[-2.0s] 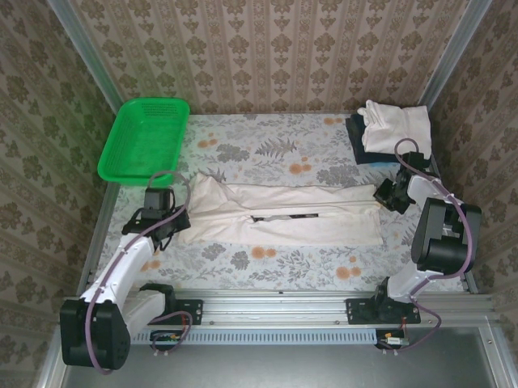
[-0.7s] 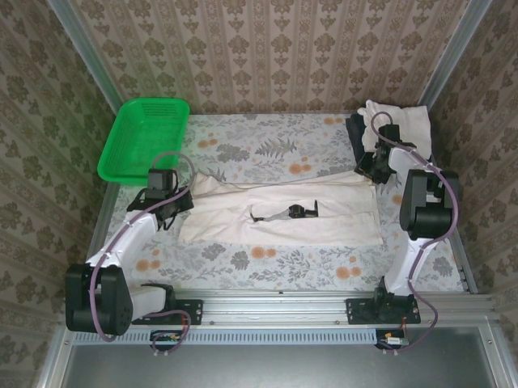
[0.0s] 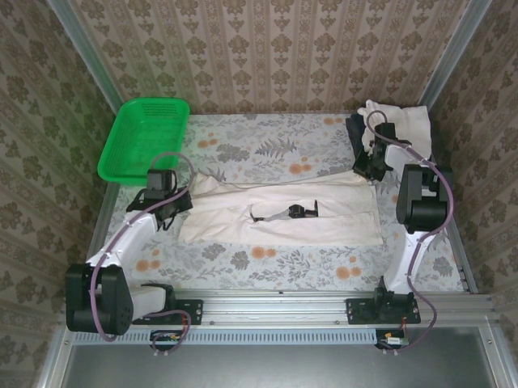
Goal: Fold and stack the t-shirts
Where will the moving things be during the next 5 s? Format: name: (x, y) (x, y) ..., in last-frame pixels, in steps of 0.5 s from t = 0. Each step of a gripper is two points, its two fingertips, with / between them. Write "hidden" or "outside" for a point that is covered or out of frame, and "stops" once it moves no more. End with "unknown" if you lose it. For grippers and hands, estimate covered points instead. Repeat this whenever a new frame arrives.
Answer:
white t-shirt with black print: (281, 212) (282, 199) (281, 213) (281, 213) (281, 213) (281, 213) (281, 213) (281, 213) (286, 213) stops
robot's left gripper: (184, 199)/(184, 198) (178, 159)/(178, 159) (183, 213)/(183, 213) (184, 211)/(184, 211) (185, 209)/(185, 209) (187, 215)/(187, 215) (187, 226)/(187, 226) (176, 221)/(192, 214) (218, 202)/(230, 201) (213, 216)/(229, 215) (235, 206)/(243, 207)
robot's right gripper: (358, 173)/(358, 173) (384, 152)/(385, 152) (375, 187)/(376, 187) (369, 193)/(377, 198) (367, 204)/(375, 209) (369, 200)/(376, 205) (374, 201)/(375, 201) (349, 196)/(356, 199) (338, 209)/(346, 211) (345, 206)/(353, 209) (344, 206)/(352, 210)

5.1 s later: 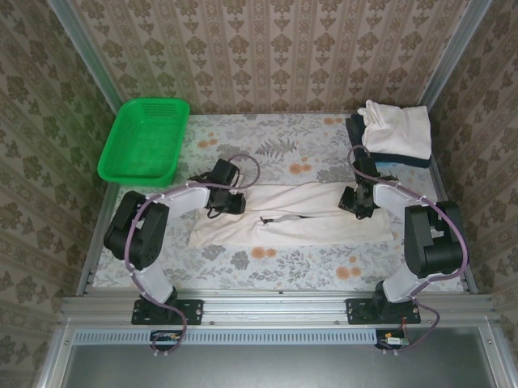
white t-shirt with black print: (289, 213) (289, 213) (289, 213) (285, 213) (280, 212) (279, 210) (280, 207) (281, 205) stops
robot's left gripper: (237, 207)/(242, 208) (242, 209)/(242, 209) (243, 236)/(254, 238) (225, 197)/(237, 196) (210, 189)/(220, 186) (227, 153)/(236, 151) (217, 142)/(236, 137) (231, 150)/(245, 145) (264, 133)/(276, 130) (244, 116)/(265, 111) (226, 184)/(247, 179)
robot's right gripper: (344, 206)/(352, 210) (344, 207)/(352, 211) (344, 204)/(352, 208) (337, 188)/(347, 191) (350, 204)/(364, 210) (345, 197)/(361, 204) (331, 226)/(349, 232) (334, 209)/(354, 214) (306, 242)/(325, 243) (278, 237)/(299, 237) (315, 225)/(333, 227)

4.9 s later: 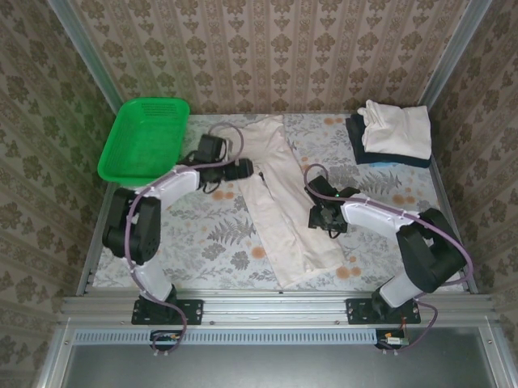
white t-shirt with black print: (282, 200) (279, 202) (274, 198) (274, 198) (274, 198) (274, 198) (274, 198) (274, 196) (276, 175) (275, 169) (275, 168)
robot's left gripper: (225, 172)/(248, 168) (241, 164)/(255, 160) (240, 162)/(257, 159) (226, 224)/(245, 224) (229, 256)/(243, 258) (229, 266)/(245, 269) (232, 266)/(237, 267) (246, 247)/(246, 247) (244, 191)/(245, 191) (242, 183)/(243, 183) (239, 174)/(243, 172)
robot's right gripper: (316, 222)/(335, 225) (301, 238)/(319, 240) (293, 247)/(312, 250) (299, 265)/(317, 267) (307, 269)/(313, 270) (298, 272)/(310, 272) (295, 270)/(304, 271) (300, 252)/(301, 252) (301, 199)/(302, 199) (297, 183)/(299, 184) (300, 174)/(309, 178)

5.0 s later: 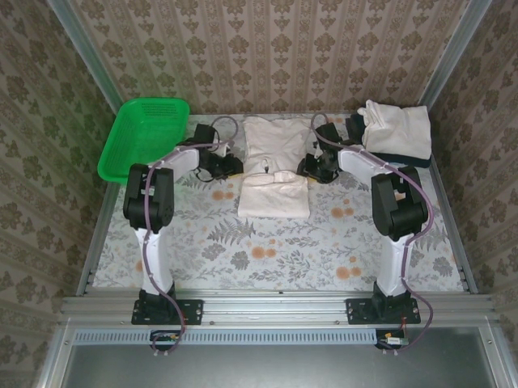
white t-shirt with black print: (275, 168) (275, 168) (275, 168) (275, 169) (276, 170) (274, 172) (272, 174) (272, 177) (274, 182) (275, 179) (273, 173)
robot's left gripper: (240, 174)/(243, 172) (229, 178)/(234, 177) (237, 193)/(242, 192) (247, 184)/(252, 183) (248, 213)/(253, 213) (235, 217)/(245, 217) (228, 224)/(242, 223) (230, 224)/(236, 223) (243, 221)/(243, 221) (240, 188)/(240, 188) (247, 150)/(247, 150)
robot's right gripper: (300, 175)/(309, 178) (278, 189)/(285, 190) (278, 170)/(285, 171) (285, 168)/(298, 170) (285, 201)/(299, 202) (295, 206)/(312, 207) (285, 224)/(301, 226) (289, 225)/(303, 227) (299, 223)/(299, 223) (307, 197)/(307, 197) (304, 165)/(304, 165)

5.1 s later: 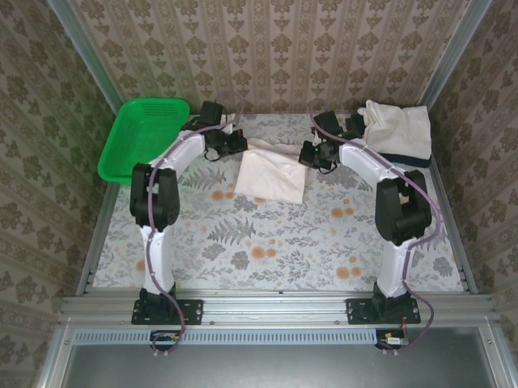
white t-shirt with black print: (272, 171) (270, 158) (271, 157) (271, 156) (273, 156) (278, 159) (275, 159) (274, 161) (259, 171) (237, 184) (229, 189)
robot's left gripper: (246, 148)/(246, 148) (244, 135)/(247, 134) (231, 145)/(243, 141) (237, 162)/(246, 161) (240, 180)/(250, 178) (259, 137)/(267, 135) (237, 148)/(246, 146) (254, 152)/(268, 153) (229, 185)/(241, 185) (210, 199)/(223, 197) (202, 205)/(214, 203)
robot's right gripper: (303, 161)/(304, 162) (301, 148)/(302, 149) (304, 142)/(314, 147) (286, 151)/(294, 155) (279, 157)/(293, 160) (285, 177)/(298, 182) (293, 184)/(309, 187) (289, 153)/(305, 156) (276, 180)/(293, 182) (365, 129)/(394, 136) (414, 134)/(436, 150)

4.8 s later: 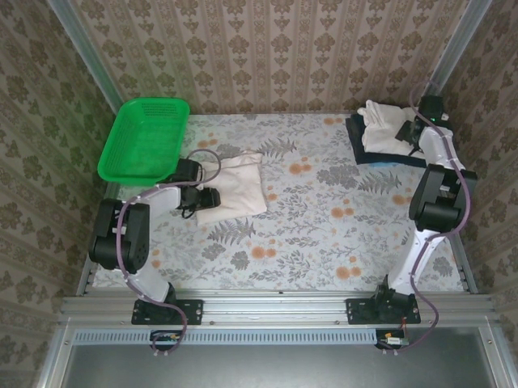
white t-shirt with black print: (230, 188) (228, 189) (228, 189) (227, 190) (226, 192) (226, 192) (226, 192) (226, 192) (225, 195) (227, 201) (230, 197)
stack of folded t-shirts: (390, 136) (390, 136) (372, 134) (334, 146) (307, 159) stops
robot's left gripper: (203, 204)/(216, 202) (201, 206)/(214, 203) (201, 206)/(213, 204) (200, 207)/(213, 204) (198, 206)/(215, 202) (176, 201)/(201, 191) (180, 207)/(202, 197) (191, 199)/(207, 192) (197, 198)/(209, 193) (198, 203)/(212, 197) (213, 202)/(215, 201)
robot's right gripper: (407, 137)/(433, 150) (408, 128)/(427, 144) (381, 133)/(400, 141) (329, 146)/(349, 147) (322, 156)/(348, 159) (263, 182)/(286, 177) (241, 182)/(259, 180) (236, 178)/(251, 178) (239, 184)/(244, 185) (247, 193)/(249, 193) (246, 190)/(249, 190)

